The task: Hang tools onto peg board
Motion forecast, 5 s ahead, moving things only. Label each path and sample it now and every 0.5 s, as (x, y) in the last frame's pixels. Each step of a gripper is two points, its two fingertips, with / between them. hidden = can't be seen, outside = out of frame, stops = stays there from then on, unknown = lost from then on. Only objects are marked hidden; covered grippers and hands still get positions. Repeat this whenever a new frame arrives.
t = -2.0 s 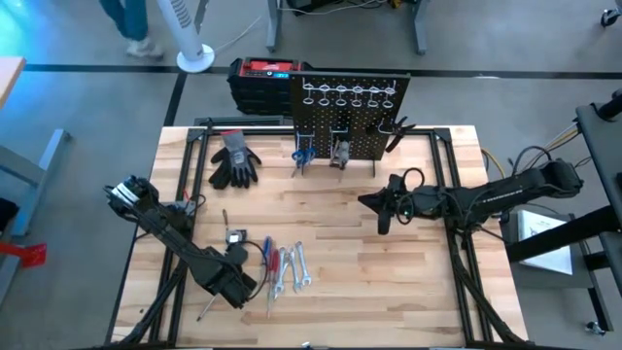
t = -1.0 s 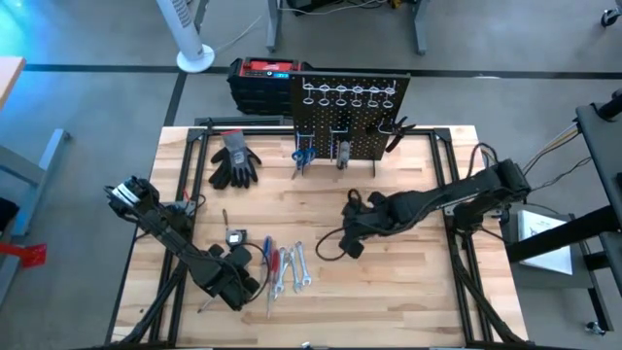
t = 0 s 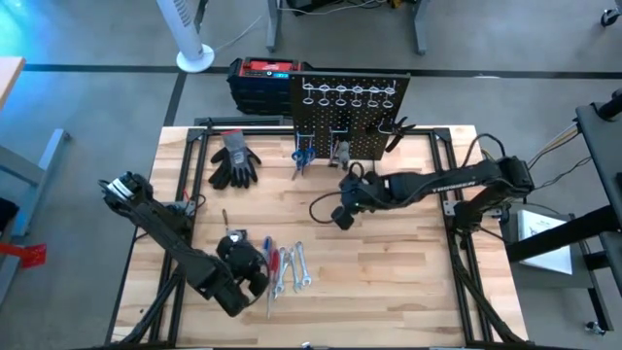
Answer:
gray-handled screwdriver: (247, 270) (268, 251) (308, 234) (317, 233) (318, 237) (319, 241) (319, 231) (320, 221) (320, 216) (319, 222) (318, 225)
robot's left gripper: (259, 254)/(264, 259) (272, 232)/(277, 237) (318, 224)/(320, 232) (321, 217)/(320, 225) (313, 220)/(311, 228) (326, 238)/(322, 246) (326, 231)/(322, 239) (320, 205)/(318, 220) (324, 205)/(324, 214) (323, 216)/(321, 223) (322, 220)/(320, 227)
robot's right gripper: (341, 200)/(342, 200) (327, 231)/(327, 231) (333, 230)/(333, 230) (348, 223)/(347, 221) (324, 240)/(322, 227) (317, 249)/(313, 236) (316, 243)/(315, 239) (316, 219)/(317, 216) (316, 217)/(317, 214) (314, 231)/(317, 219) (315, 236)/(315, 233)

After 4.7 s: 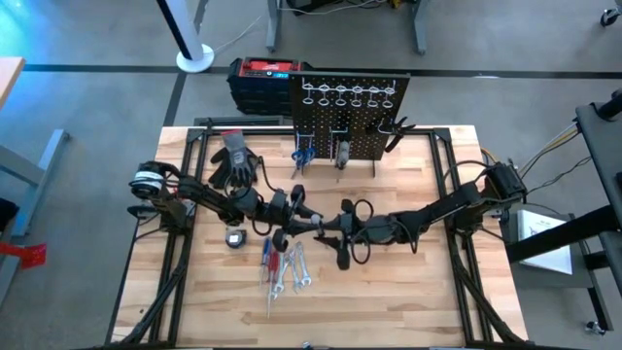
gray-handled screwdriver: (319, 227) (318, 224) (341, 200) (348, 185) (344, 185) (343, 186) (342, 186) (343, 183) (344, 174) (345, 165) (346, 159)
robot's left gripper: (322, 219)/(320, 226) (322, 215)/(320, 222) (294, 195)/(293, 212) (283, 194)/(284, 209) stops
robot's right gripper: (314, 237)/(315, 228) (316, 230)/(317, 227) (337, 200)/(338, 198) (345, 182)/(347, 180) (342, 182)/(344, 181) (340, 183)/(341, 181) (340, 182)/(341, 180) (338, 182)/(339, 180) (340, 180)/(344, 178) (342, 176)/(347, 174) (347, 165)/(347, 165)

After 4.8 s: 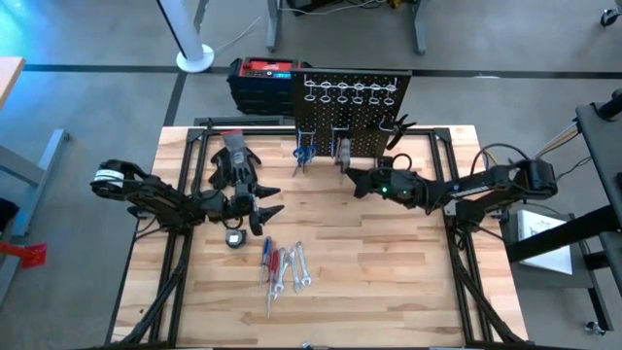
blue-handled screwdriver: (264, 259) (264, 259) (264, 259) (264, 259) (262, 259) (259, 260) (259, 262) (262, 261) (260, 261) (261, 251) (275, 199)
robot's left gripper: (281, 191)/(284, 206) (281, 191)/(284, 206) (277, 196)/(281, 209) (273, 222)/(277, 231) (257, 234)/(266, 242) (255, 238)/(268, 244) (252, 241)/(266, 244) (254, 249)/(268, 249) (251, 251)/(265, 251) (259, 246)/(264, 248) (282, 196)/(287, 199)
robot's right gripper: (345, 170)/(347, 169) (350, 163)/(350, 163) (358, 164)/(358, 164) (366, 178)/(366, 178) (366, 185)/(366, 185) (370, 186)/(370, 186) (377, 184)/(377, 183) (382, 184)/(382, 184) (383, 186)/(383, 185) (382, 188)/(382, 188) (377, 195)/(377, 195)

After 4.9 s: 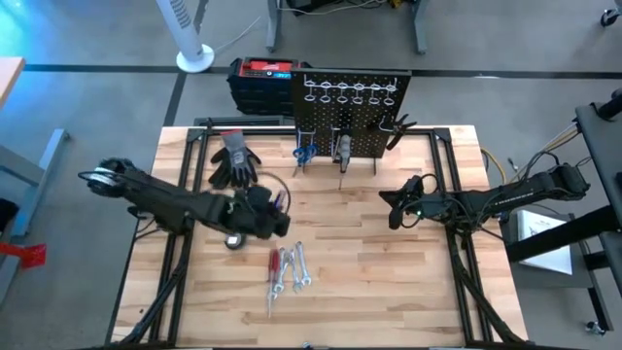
blue-handled screwdriver: (273, 210) (282, 154) (291, 98) (301, 46) (308, 28) (309, 38) (310, 51) (305, 66) stops
robot's left gripper: (277, 205)/(282, 208) (300, 150)/(303, 155) (292, 84)/(295, 90) (305, 33)/(307, 39) (312, 24)/(316, 27) (311, 28)/(315, 30) (315, 44)/(318, 47) (308, 63)/(311, 65) (313, 72)/(316, 74) (305, 65)/(312, 74) (282, 72)/(290, 83)
robot's right gripper: (379, 193)/(379, 193) (374, 201)/(374, 201) stops

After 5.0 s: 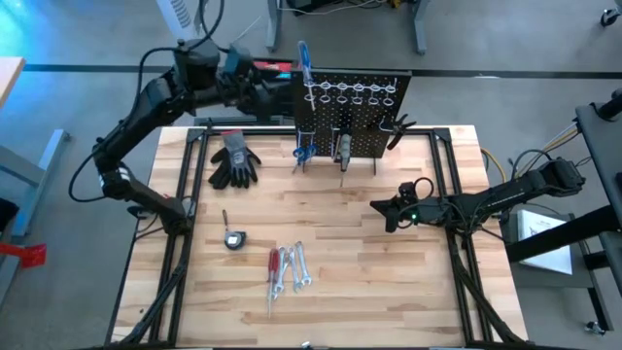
red-handled screwdriver: (272, 277) (272, 277) (272, 277) (272, 277) (272, 277) (272, 277) (272, 277) (272, 277) (272, 277) (270, 273) (267, 259)
robot's left gripper: (282, 72)/(290, 83) (290, 115)/(299, 124) (304, 111)/(314, 119) (300, 99)/(312, 105) (296, 107)/(308, 114) (279, 172)/(287, 181) (266, 221)/(274, 225) (265, 253)/(275, 255) (266, 253)/(279, 256) (263, 257)/(280, 261) (267, 252)/(272, 255)

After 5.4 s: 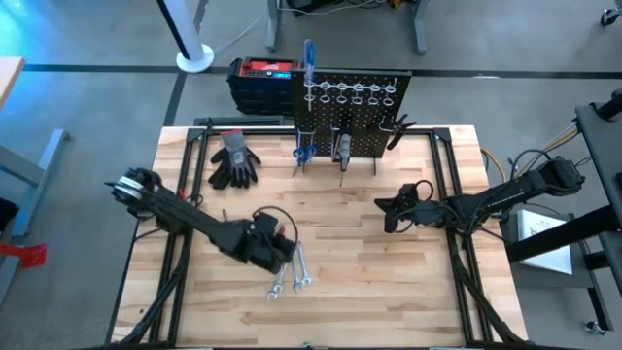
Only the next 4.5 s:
red-handled screwdriver: (271, 244) (300, 220) (318, 212) (319, 209) (322, 203) (329, 196) (338, 177) (349, 111) (337, 52) (330, 34)
robot's left gripper: (277, 233)/(283, 236) (308, 197)/(313, 202) (324, 194)/(328, 202) (325, 195)/(328, 204) (326, 192)/(329, 201) (325, 185)/(330, 196) (294, 166)/(306, 188) (287, 181)/(299, 199) (277, 182)/(288, 198) (270, 184)/(281, 198)
robot's right gripper: (374, 201)/(374, 201) (364, 208)/(365, 204) (337, 221)/(336, 204) (325, 219)/(321, 203) (316, 215)/(315, 208) (316, 212)/(315, 207) (337, 185)/(336, 181) (347, 121)/(348, 116) (336, 56)/(337, 52) (328, 44)/(329, 40)

